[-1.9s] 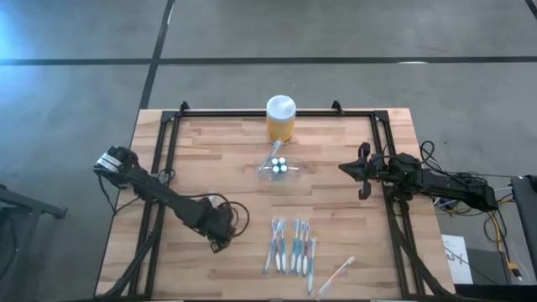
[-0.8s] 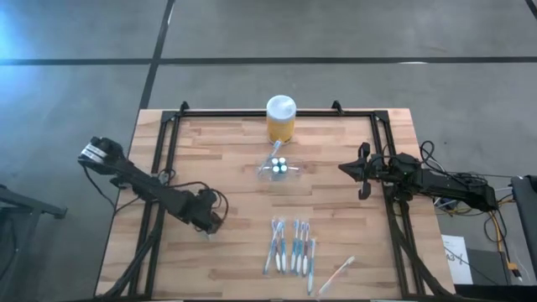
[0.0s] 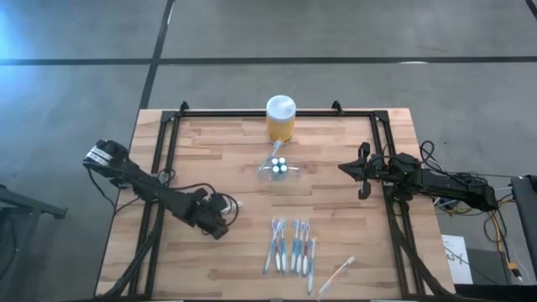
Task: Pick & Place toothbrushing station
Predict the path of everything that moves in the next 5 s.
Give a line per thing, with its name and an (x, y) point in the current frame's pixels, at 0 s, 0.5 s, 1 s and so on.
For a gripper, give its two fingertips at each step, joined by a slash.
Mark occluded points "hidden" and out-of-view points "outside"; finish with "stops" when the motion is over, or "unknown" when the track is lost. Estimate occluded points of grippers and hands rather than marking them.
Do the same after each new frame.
blue and white toothbrush: (220, 213) (245, 210) (269, 204) (286, 200) (296, 196) (306, 193) (307, 193) (310, 194) (314, 194) (317, 194) (330, 182)
robot's left gripper: (221, 215)/(222, 216) (246, 212)/(246, 213) (277, 204)/(277, 205) (292, 199)/(292, 200) (309, 192)/(309, 193) (311, 191)/(312, 192) (311, 190)/(311, 191) (308, 191)/(309, 197) (271, 182)/(272, 188) (231, 181)/(231, 181) (222, 179)/(222, 180)
robot's right gripper: (338, 167)/(338, 167) (338, 167)/(338, 167) (343, 182)/(343, 182) (339, 188)/(337, 180) (320, 193)/(317, 179) (315, 197)/(311, 184) (313, 192)/(313, 189) (314, 193)/(314, 193) (317, 193)/(317, 192) (317, 193)/(317, 192) (330, 180)/(329, 179)

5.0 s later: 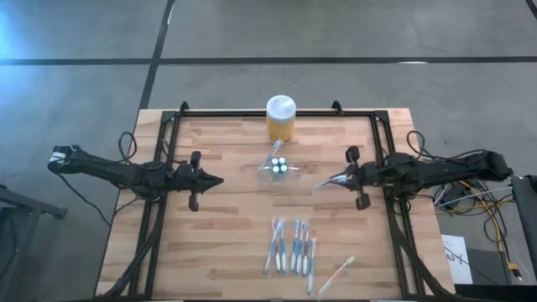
blue and white toothbrush: (330, 182) (333, 180) (334, 181) (335, 179) (340, 177) (331, 171) (317, 164) (304, 158) (298, 161) (296, 163) (292, 159)
robot's right gripper: (330, 180)/(329, 179) (337, 175)/(337, 175) (334, 180)/(334, 179) (335, 175)/(335, 175) (343, 173)/(343, 173) (340, 175)/(340, 174) (331, 158)/(331, 158) (301, 150)/(302, 150) (295, 154)/(295, 154) (292, 157)/(293, 156) (290, 159)/(294, 153)

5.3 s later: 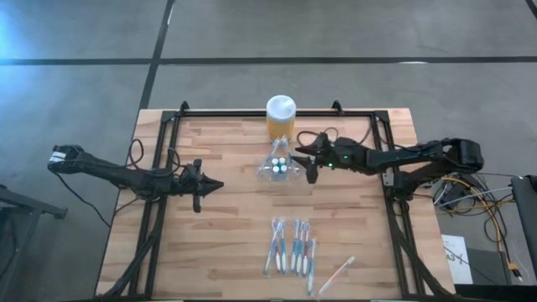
robot's left gripper: (223, 184)/(223, 184) (223, 183)/(223, 184) (223, 182)/(223, 182) (224, 184)/(224, 184) (234, 211)/(234, 212) (242, 236)/(242, 237) (243, 237)/(243, 238) (245, 261)/(245, 262) (238, 283)/(238, 283) (230, 292)/(229, 293) (238, 275)/(238, 276)
robot's right gripper: (291, 157)/(294, 150) (320, 164)/(319, 162) (331, 177)/(331, 177) (330, 177)/(330, 177) (328, 178)/(328, 178) (323, 182)/(323, 182) (323, 178)/(323, 178) (323, 178)/(323, 178) (323, 178)/(323, 178) (322, 182)/(322, 182) (322, 177)/(322, 177)

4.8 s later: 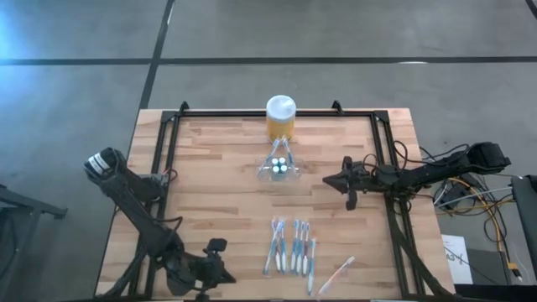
robot's left gripper: (235, 284)/(235, 285) (237, 269)/(237, 269) (237, 265)/(237, 268) (266, 244)/(269, 254) (272, 239)/(277, 251) (270, 240)/(272, 246) (265, 237)/(265, 237) (259, 229)/(259, 229) (249, 225)/(249, 225) (258, 225)/(259, 225) (264, 236)/(266, 243)

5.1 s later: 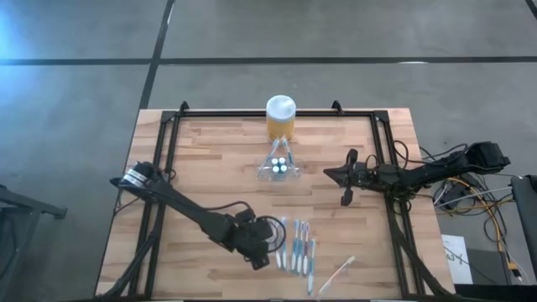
blue and white toothbrush: (269, 244) (269, 244) (267, 242) (263, 236) (255, 219) (251, 183) (261, 153) stops
robot's left gripper: (265, 237)/(269, 246) (266, 238)/(270, 250) (266, 238)/(269, 247) (260, 236)/(260, 237) (254, 211)/(254, 212) (255, 174)/(255, 175) (269, 151)/(269, 152) (269, 152)/(270, 152) (266, 155)/(267, 156) (262, 154)/(267, 160) (237, 171)/(238, 182)

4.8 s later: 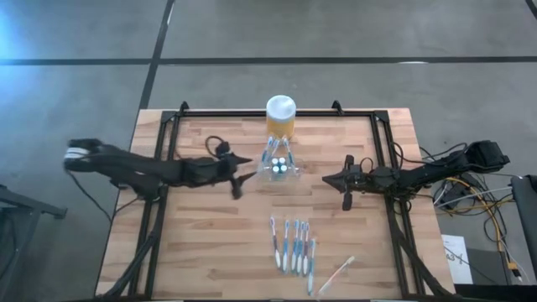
robot's left gripper: (253, 159)/(257, 171) (220, 186)/(220, 187) (215, 186)/(215, 187) stops
robot's right gripper: (322, 179)/(322, 179) (322, 183)/(322, 183) (323, 181)/(323, 181) (318, 181)/(318, 180) (324, 198)/(324, 198) (325, 236)/(326, 235) (316, 254)/(318, 252) (312, 250)/(319, 245) (309, 254)/(317, 249) (310, 252)/(318, 247) (320, 232)/(324, 229)

